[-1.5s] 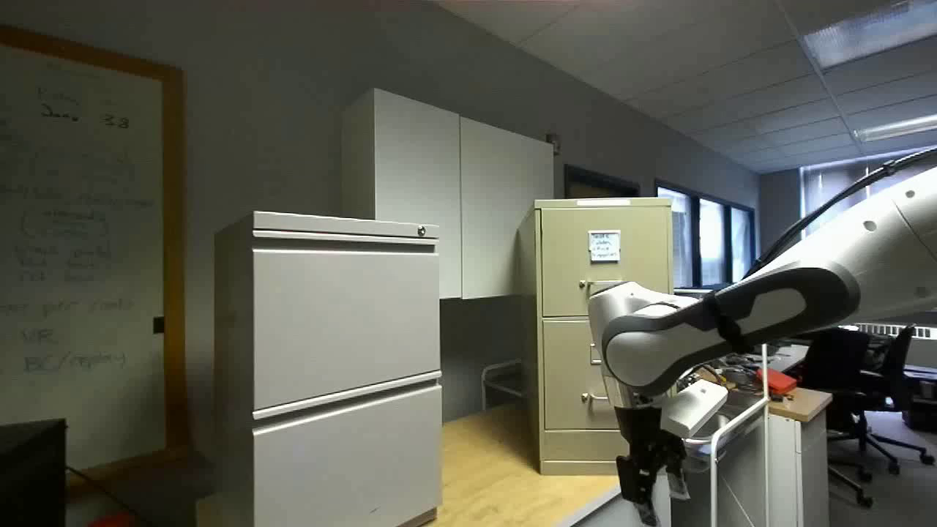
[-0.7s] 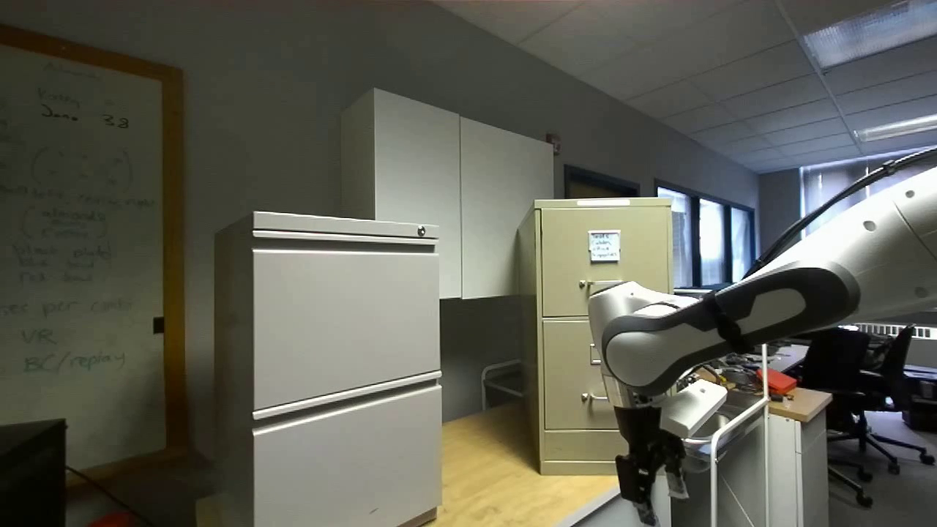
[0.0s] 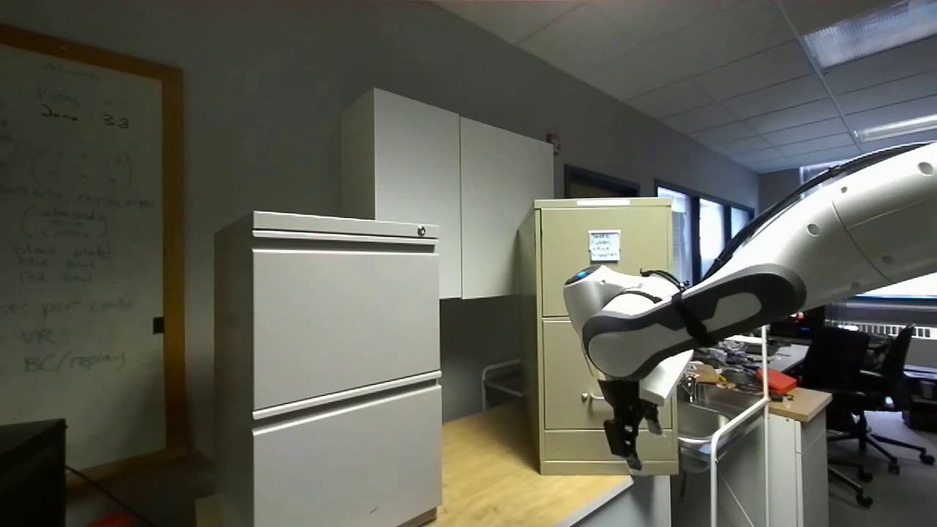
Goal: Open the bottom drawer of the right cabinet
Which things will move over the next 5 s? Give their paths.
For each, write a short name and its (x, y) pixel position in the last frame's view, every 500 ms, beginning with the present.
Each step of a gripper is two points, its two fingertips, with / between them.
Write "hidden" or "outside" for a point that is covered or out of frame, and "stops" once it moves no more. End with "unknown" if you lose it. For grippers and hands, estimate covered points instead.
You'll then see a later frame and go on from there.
gripper: (657, 434)/(638, 467) (627, 397)/(612, 426) (606, 380)/(596, 407) (605, 385)/(596, 409) (605, 398)/(596, 421) (605, 399)/(596, 420) (605, 399)/(600, 410) (604, 399)/(600, 408) (603, 401)/(599, 412) (605, 399)/(604, 412) (606, 398)/(608, 411)

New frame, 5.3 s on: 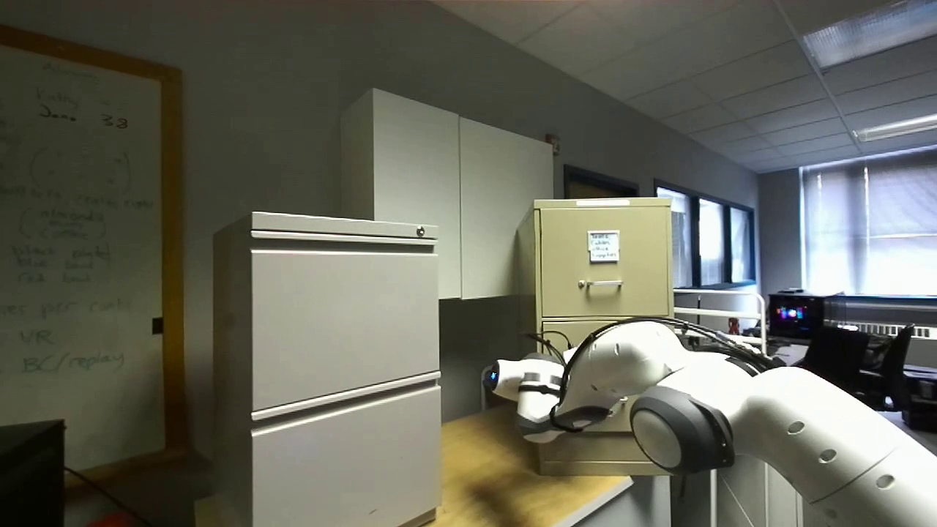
gripper: (607, 399)/(610, 411) (602, 408)/(606, 421) (597, 486)/(599, 500) (627, 468)/(623, 496) (633, 414)/(627, 446) (613, 392)/(607, 423) (604, 393)/(598, 423) (611, 406)/(605, 436) (611, 406)/(608, 421) (611, 407)/(609, 416) (608, 407)/(609, 412)

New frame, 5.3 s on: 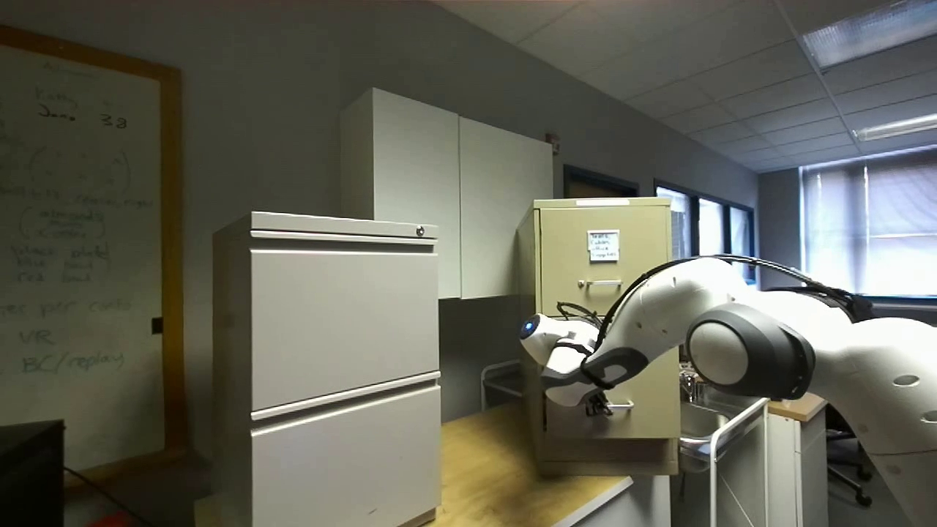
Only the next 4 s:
beige file cabinet drawer: (612, 381) (615, 385) (619, 389) (630, 400) (652, 420) (676, 442) stops
gripper: (610, 409)/(610, 414) (614, 413)/(615, 418) (620, 418)/(622, 423) (629, 431)/(632, 436) (641, 496)/(643, 502) outside stops

